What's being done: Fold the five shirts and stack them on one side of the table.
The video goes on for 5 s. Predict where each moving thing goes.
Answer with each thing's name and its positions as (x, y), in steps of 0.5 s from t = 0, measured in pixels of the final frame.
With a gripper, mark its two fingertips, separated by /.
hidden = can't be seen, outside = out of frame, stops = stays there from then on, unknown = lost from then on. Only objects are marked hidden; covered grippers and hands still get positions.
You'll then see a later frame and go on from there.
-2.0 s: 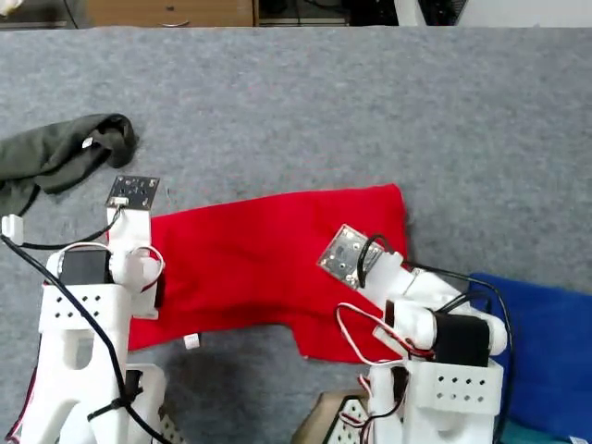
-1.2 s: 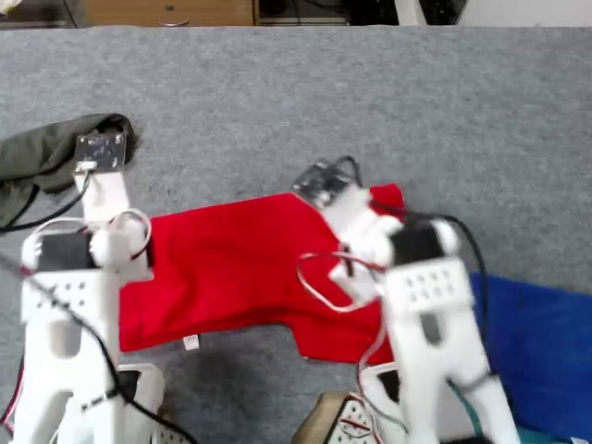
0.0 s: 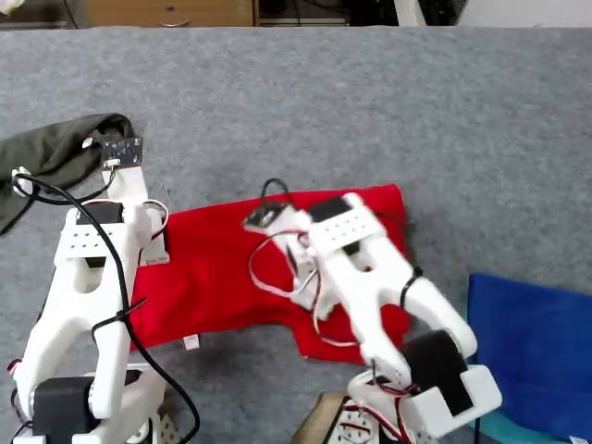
left gripper: (145, 266)/(161, 265) (145, 266)/(161, 265) (145, 266)/(161, 265) (145, 267)/(161, 265) (145, 267)/(161, 265) (145, 267)/(161, 265) (142, 274)/(158, 272) (139, 282)/(155, 280) (131, 289)/(147, 287) (125, 240)/(141, 237) (127, 236)/(143, 232)
right gripper: (319, 302)/(329, 291) (325, 282)/(335, 272) (331, 280)/(341, 271) (327, 316)/(338, 307) (336, 294)/(346, 285) (334, 307)/(344, 298) (345, 278)/(356, 269) (360, 234)/(371, 225) (376, 199)/(388, 191) (387, 180)/(398, 174) (386, 220)/(397, 212)

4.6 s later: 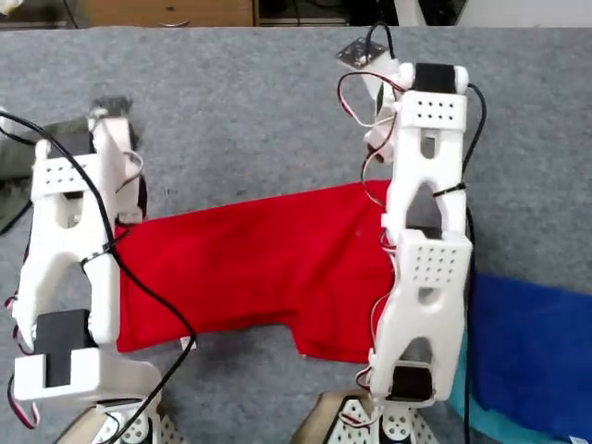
left gripper: (124, 228)/(141, 225) (128, 238)/(143, 234) (124, 233)/(140, 229) (120, 228)/(137, 223) (151, 284)/(167, 280) (139, 326)/(155, 322) (122, 299)/(139, 294) (127, 302)/(142, 299) stops
right gripper: (388, 177)/(400, 170) (386, 231)/(397, 223) (384, 233)/(395, 225) (383, 235)/(394, 227) (373, 273)/(384, 264) (382, 290)/(393, 282) (382, 288)/(393, 278) (359, 325)/(365, 309) (346, 340)/(351, 321) (340, 340)/(346, 319) (339, 333)/(344, 319)

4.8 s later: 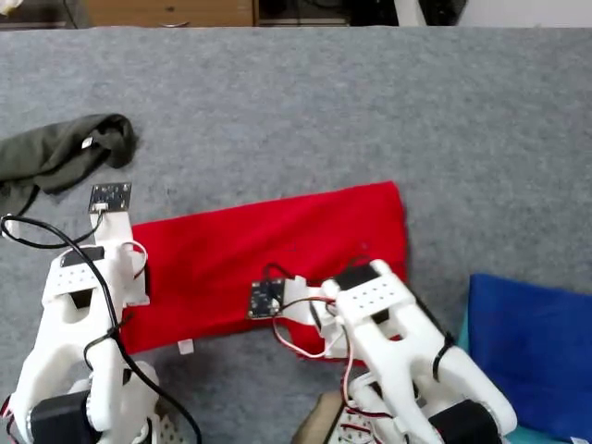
red shirt: (269, 272) (269, 272) (267, 268) (265, 264) (267, 268) (269, 272) (270, 275) (271, 281) (273, 287) stops
right gripper: (339, 339)/(344, 323) (340, 324)/(344, 314) (341, 286)/(344, 275) (341, 247)/(345, 237) (355, 250)/(359, 235) (350, 318)/(352, 295) (338, 348)/(339, 326) (334, 336)/(335, 319) (329, 324)/(331, 313) (340, 321)/(342, 307) (355, 319)/(357, 300)

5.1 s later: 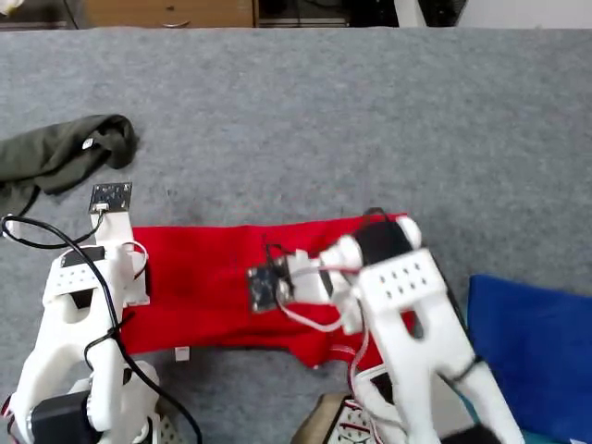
red shirt: (273, 290) (273, 290) (273, 290) (273, 290) (273, 290) (273, 290) (272, 289) (270, 288) (269, 268) (268, 234) (265, 226)
left gripper: (130, 304)/(145, 302) (130, 304)/(145, 302) (115, 253)/(131, 243) (116, 229)/(142, 219) (106, 225)/(135, 215) (108, 235)/(142, 225) (120, 243)/(150, 234) (126, 245)/(142, 239) (127, 216)/(138, 212) (129, 167)/(138, 163) (127, 160)/(150, 151)
right gripper: (358, 319)/(360, 299) (354, 339)/(356, 319) (376, 258)/(381, 238) (391, 224)/(405, 206) (394, 225)/(410, 207) (394, 227)/(411, 209) (394, 228)/(407, 215) (394, 227)/(402, 219) (392, 207)/(399, 199) (389, 173)/(397, 166) (386, 166)/(400, 154)

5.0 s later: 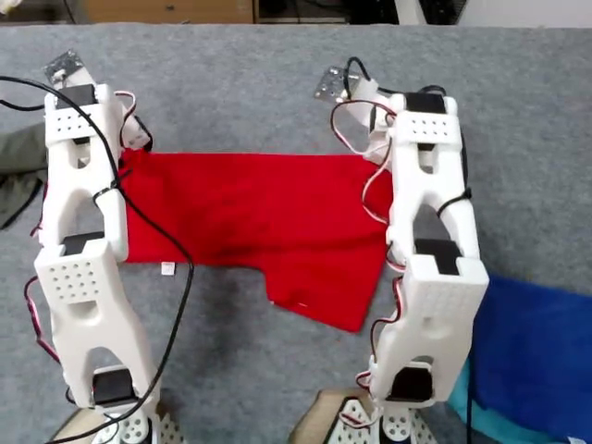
red shirt: (265, 226) (265, 226) (265, 226) (265, 226) (265, 226) (265, 226) (265, 227) (265, 229) (265, 230) (256, 216) (248, 205)
left gripper: (127, 160)/(150, 151) (118, 166)/(146, 154) (97, 179)/(123, 169) (107, 216)/(130, 202) stops
right gripper: (386, 166)/(400, 154) (373, 183)/(389, 166) (334, 277)/(346, 253) (313, 310)/(327, 286) (313, 311)/(327, 288) (313, 312)/(327, 291) (314, 313)/(325, 295) (315, 313)/(322, 300) (316, 306)/(322, 297) (309, 248)/(314, 239) (303, 208)/(310, 196)

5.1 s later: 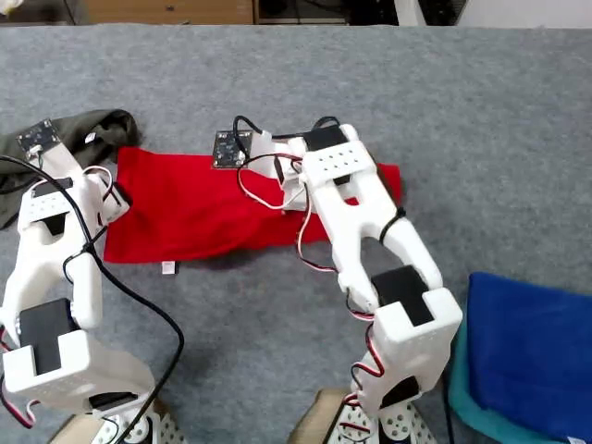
red shirt: (247, 204) (249, 207) (249, 207) (249, 207) (249, 207) (248, 207) (248, 207) (250, 207) (260, 206) (291, 207) (315, 206)
left gripper: (108, 218)/(130, 203) (108, 218)/(130, 203) (108, 218)/(130, 203) (87, 209)/(129, 182) (95, 215)/(133, 195) (104, 217)/(134, 205) (113, 217)/(132, 213) (123, 215)/(132, 212) (157, 194)/(166, 191) (247, 180)/(256, 180) (322, 181)/(332, 181)
right gripper: (302, 205)/(310, 192) (328, 185)/(339, 166) (325, 189)/(341, 173) (387, 181)/(407, 176) (401, 182)/(422, 178) (407, 182)/(427, 179) (407, 182)/(427, 179) (417, 182)/(438, 180) (478, 185)/(499, 190) (489, 187)/(509, 193) (493, 188)/(513, 194)

